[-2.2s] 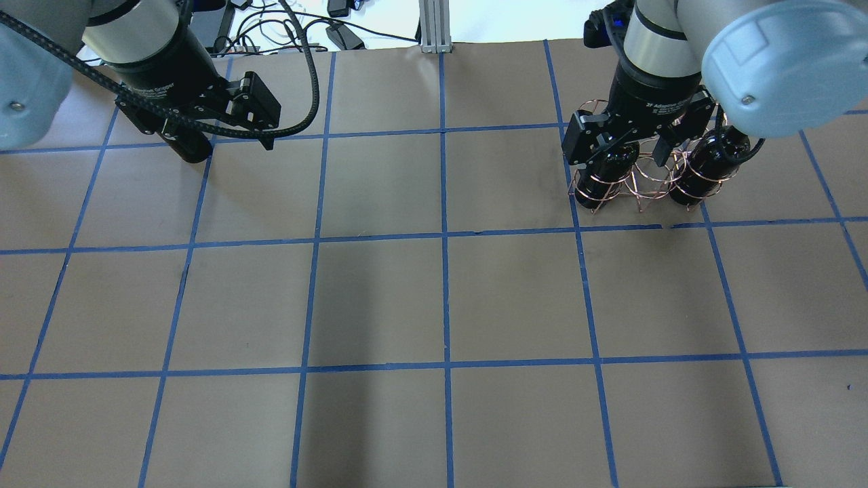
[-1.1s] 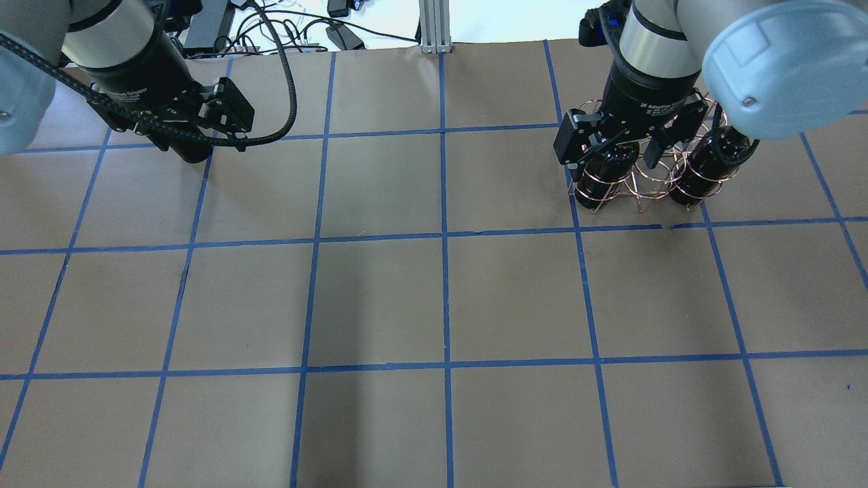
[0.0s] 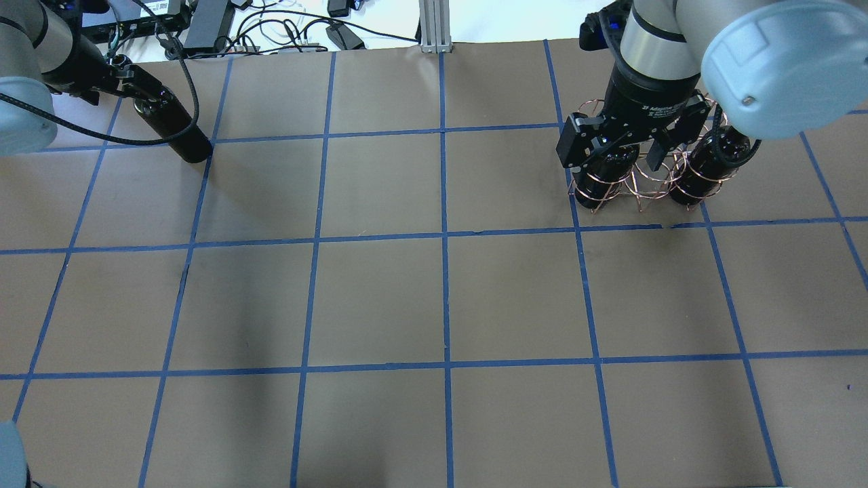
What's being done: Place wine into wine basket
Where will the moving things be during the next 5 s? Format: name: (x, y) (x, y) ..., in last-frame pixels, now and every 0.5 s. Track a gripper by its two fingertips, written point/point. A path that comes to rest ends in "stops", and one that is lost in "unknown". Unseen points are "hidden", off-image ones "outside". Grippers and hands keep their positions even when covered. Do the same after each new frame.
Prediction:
dark wine bottle: (168, 118) (168, 118) (168, 118) (168, 118) (168, 118) (168, 118) (166, 117) (184, 119) (226, 130) (311, 166) (371, 190)
robot's left gripper: (98, 101)/(154, 104) (91, 105)/(141, 107) (97, 82)/(146, 83) (102, 76)/(147, 78) (105, 64)/(146, 67) (108, 62)/(147, 66) (116, 66)/(140, 68) (122, 66)/(140, 68) (180, 79)/(199, 78) (275, 132)/(294, 128) (345, 143)/(365, 138)

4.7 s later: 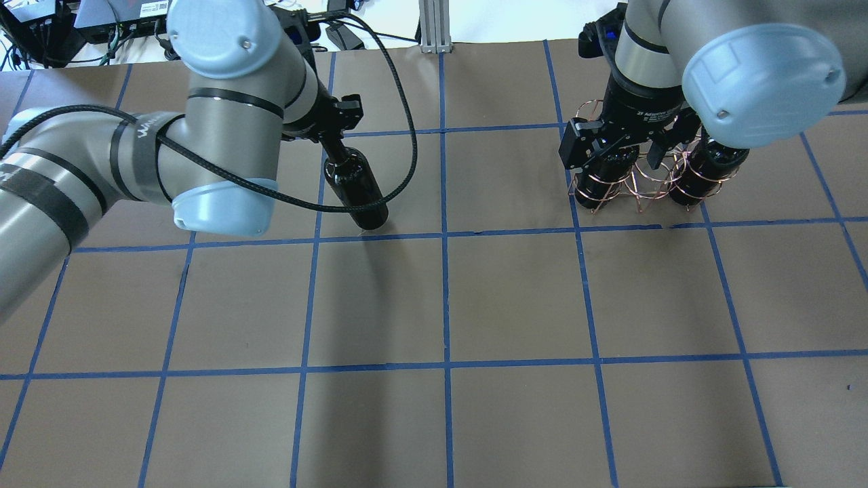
dark wine bottle: (353, 183) (389, 196) (417, 207) (418, 214) stops
robot's left gripper: (316, 136)/(336, 132) (370, 155)/(391, 150) (390, 168)/(410, 162) (391, 172)/(411, 166) (390, 174)/(410, 169) (390, 173)/(410, 168) (373, 173)/(417, 162) (358, 152)/(411, 140) (258, 117)/(317, 111) (170, 123)/(231, 123) (158, 134)/(223, 137)
robot's right gripper: (579, 184)/(644, 172) (579, 183)/(644, 171) (575, 177)/(641, 166) (572, 159)/(637, 148) (573, 159)/(638, 148) (575, 162)/(639, 151) (575, 160)/(639, 150) (575, 153)/(640, 142) (543, 148)/(610, 141) (453, 155)/(519, 153) (391, 171)/(455, 172)

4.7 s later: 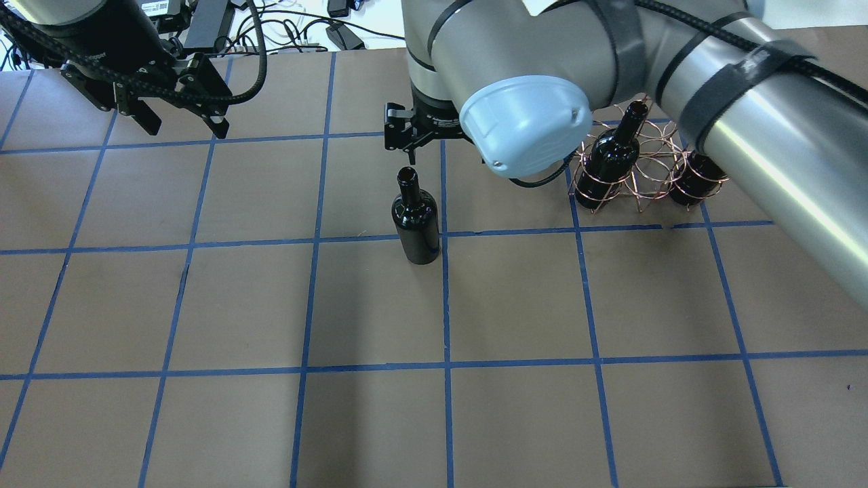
dark wine bottle: (415, 220) (415, 220) (415, 220) (415, 220) (415, 221) (412, 222) (428, 205) (481, 180) (576, 178) (660, 161) (713, 131)
robot's left gripper: (162, 131)/(223, 133) (147, 134)/(218, 138) (119, 152)/(194, 159) (139, 162)/(210, 166) (147, 170)/(217, 173) (147, 170)/(217, 173) (145, 170)/(216, 174) (166, 158)/(238, 154) (213, 157)/(283, 157) (220, 164)/(288, 166) (220, 165)/(288, 168)
robot's right gripper: (415, 162)/(480, 162) (381, 179)/(443, 181) (380, 192)/(436, 193) (385, 199)/(431, 200) (393, 202)/(423, 202) (396, 204)/(417, 205) (409, 190)/(429, 189) (469, 155)/(491, 153) (571, 154)/(596, 150) (682, 126)/(709, 118) (728, 95)/(753, 86)

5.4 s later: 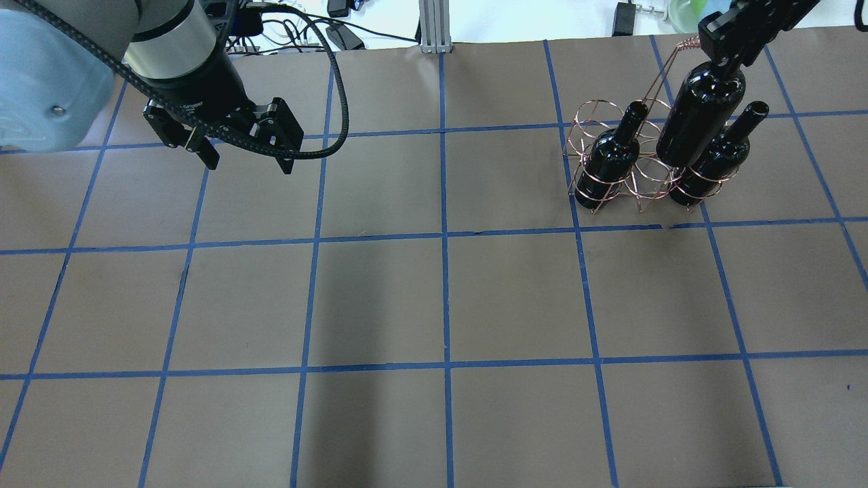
dark wine bottle: (701, 108) (691, 105) (684, 106) (680, 114) (677, 120) (674, 125) (672, 129) (669, 134) (666, 138) (663, 141) (660, 143)
robot's right gripper: (714, 80)/(737, 70) (698, 76)/(719, 66) (692, 84)/(712, 74) (687, 91)/(707, 81) (684, 95)/(703, 86) (681, 99)/(700, 90) (678, 105)/(696, 95) (675, 111)/(692, 102) (671, 115)/(688, 105) (663, 114)/(680, 105) (663, 117)/(679, 108)

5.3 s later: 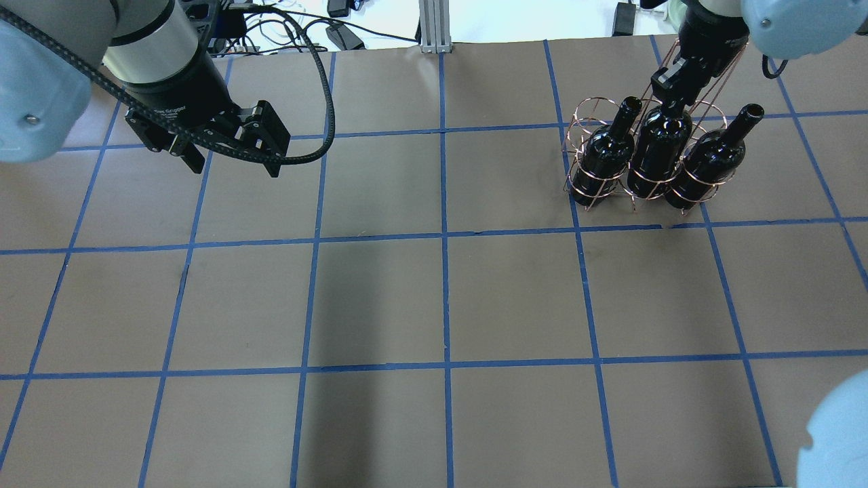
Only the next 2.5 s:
robot's right gripper: (664, 120)/(680, 111) (661, 131)/(677, 122) (661, 128)/(693, 110) (663, 122)/(720, 98) (645, 126)/(719, 117) (567, 139)/(643, 139)

